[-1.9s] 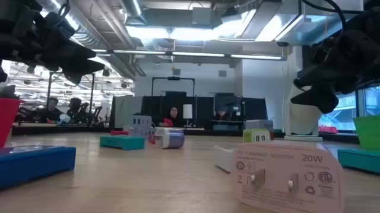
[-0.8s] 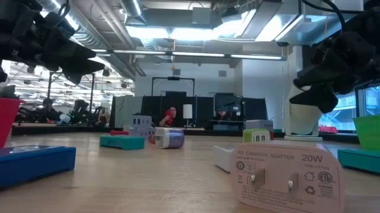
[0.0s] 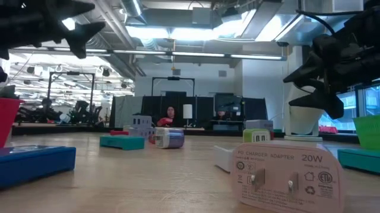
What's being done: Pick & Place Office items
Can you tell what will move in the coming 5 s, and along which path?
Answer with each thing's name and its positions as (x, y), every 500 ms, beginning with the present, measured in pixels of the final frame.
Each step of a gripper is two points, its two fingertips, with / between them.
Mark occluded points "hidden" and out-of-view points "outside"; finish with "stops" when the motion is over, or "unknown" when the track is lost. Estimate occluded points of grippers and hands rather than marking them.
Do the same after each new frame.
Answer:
grey-purple USB charger: (259, 125) (259, 125) (259, 125) (259, 125) (259, 125) (260, 125) (260, 125) (259, 117) (257, 109) hidden hidden
robot's left gripper: (105, 22)/(95, 5) (101, 8)/outside (102, 19)/(99, 3) (102, 22)/(99, 5) (105, 23)/(100, 5) (105, 23)/(100, 5) (105, 24)/(101, 6) (105, 21)/(99, 3) (105, 21)/(99, 2) (105, 29)/(102, 12) (105, 30)/(103, 13)
robot's right gripper: (283, 82)/(288, 103) (278, 57)/(282, 79) (269, 29)/(273, 50) (241, 60)/(257, 70) (237, 104)/(258, 106) (242, 126)/(264, 125) (246, 127)/(262, 126) (248, 127)/(261, 127) (245, 96)/(256, 99) (341, 69)/(353, 74) outside

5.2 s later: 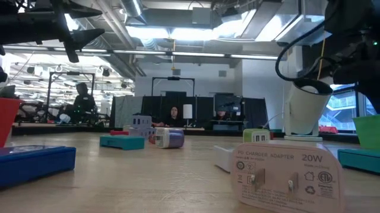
flat red box: (261, 135) (261, 135) (261, 135) (261, 135) (263, 135) (265, 135) (257, 102) (254, 15) hidden hidden hidden
robot's left gripper: (105, 30)/(103, 13) (106, 32)/(103, 15) (106, 34)/(104, 17) (106, 34)/(104, 16) (107, 37)/(105, 20) (107, 38)/(106, 21) (107, 38)/(106, 21) (106, 41)/(106, 26) (105, 44)/(105, 27) (107, 44)/(106, 27) (107, 46)/(107, 29)
robot's right gripper: outside (360, 96)/outside (265, 77)/(289, 84) (249, 120)/(273, 120) (246, 133)/(268, 133) (249, 141)/(266, 140) (239, 100)/(257, 106) (240, 5)/(252, 24) outside outside outside

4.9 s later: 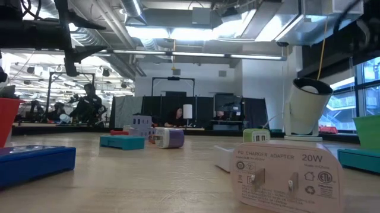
flat red box: (120, 133) (120, 133) (120, 133) (120, 133) (120, 133) (120, 133) (120, 133) (127, 113) (139, 81) (140, 50) (133, 21)
robot's left gripper: (107, 46)/(106, 29) (109, 46)/(107, 28) (113, 51)/(113, 34) (113, 90)/(116, 88) (114, 112)/(120, 112) (118, 127)/(121, 130) (120, 139)/(123, 141) (125, 137)/(127, 137) (140, 94)/(144, 91) (153, 40)/(155, 31) (146, 14)/outside
robot's right gripper: outside outside outside (320, 51)/(349, 60) (311, 57)/(334, 63) (298, 65)/(316, 66) (295, 67)/(312, 67) (294, 67)/(311, 67) (285, 64)/(303, 66) (258, 51)/(279, 58) (257, 53)/(277, 58)

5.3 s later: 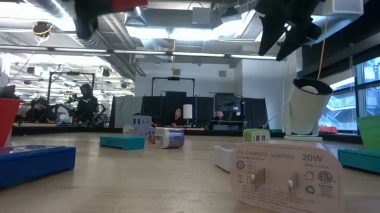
flat red box: (128, 3) (17, 57) hidden hidden hidden hidden hidden hidden hidden hidden hidden
green and white charger: (129, 130) (129, 130) (129, 130) (129, 130) (129, 130) (129, 130) (129, 130) (128, 130) (133, 124) (147, 107) (164, 76)
robot's left gripper: (133, 4)/outside (2, 68)/(5, 55) outside outside (75, 87)/(91, 79) (114, 99)/(130, 97) (121, 125)/(136, 124) (120, 134)/(135, 133) (126, 133)/(134, 133) (152, 105)/(159, 103) (173, 61)/(178, 60)
robot's right gripper: (260, 56)/(277, 61) (263, 56)/(277, 61) (263, 56)/(276, 61) (262, 56)/(275, 60) (253, 56)/(267, 60) (240, 56)/(257, 62) (236, 57)/(254, 63) (240, 63)/(256, 65) (240, 64)/(256, 67) (239, 63)/(256, 68) (213, 34)/(228, 51)

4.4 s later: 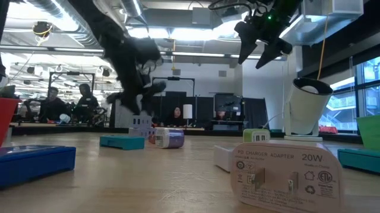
green and white charger: (143, 114) (160, 83) (178, 52) (182, 45) (183, 45) (183, 44) (190, 57) (225, 77) (300, 87) (370, 96) (375, 105)
robot's left gripper: (145, 116)/(152, 115) (173, 65)/(178, 63) (179, 49)/(184, 49) (182, 47)/(187, 46) (182, 47)/(186, 47) (181, 47)/(187, 46) (178, 46)/(187, 45) (173, 53)/(183, 52) (170, 59)/(179, 59) (169, 60)/(179, 59) (171, 58)/(181, 56)
robot's right gripper: (239, 63)/(256, 68) (217, 41)/(233, 56) (201, 30)/(215, 51) (177, 31)/(187, 55) (179, 41)/(185, 56) (179, 40)/(182, 48) (185, 53)/(189, 60) (212, 74)/(217, 80) (307, 87)/(311, 88) outside outside

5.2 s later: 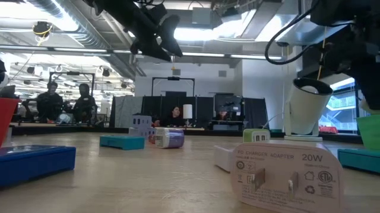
green and white charger: (374, 106) (377, 116) hidden hidden hidden hidden hidden hidden hidden hidden hidden
grey-purple USB charger: (141, 121) (141, 121) (141, 121) (141, 121) (141, 121) (141, 121) (141, 121) (142, 121) (148, 114) (155, 102) (162, 90)
robot's left gripper: (171, 59)/(182, 55) (175, 57)/(186, 50) (164, 72)/(175, 66) (139, 98)/(157, 93) (133, 119)/(154, 113) (130, 120)/(153, 114) (130, 119)/(153, 113) (134, 124)/(157, 118) (134, 123)/(155, 119) (136, 122)/(153, 119) (153, 99)/(168, 92)
robot's right gripper: (378, 110)/outside (379, 122)/outside (372, 123)/outside (333, 94)/(351, 95) (292, 77)/(309, 81) (284, 78)/(299, 82) (285, 78)/(298, 82) (284, 80)/(296, 83) (283, 80)/(295, 83) stops

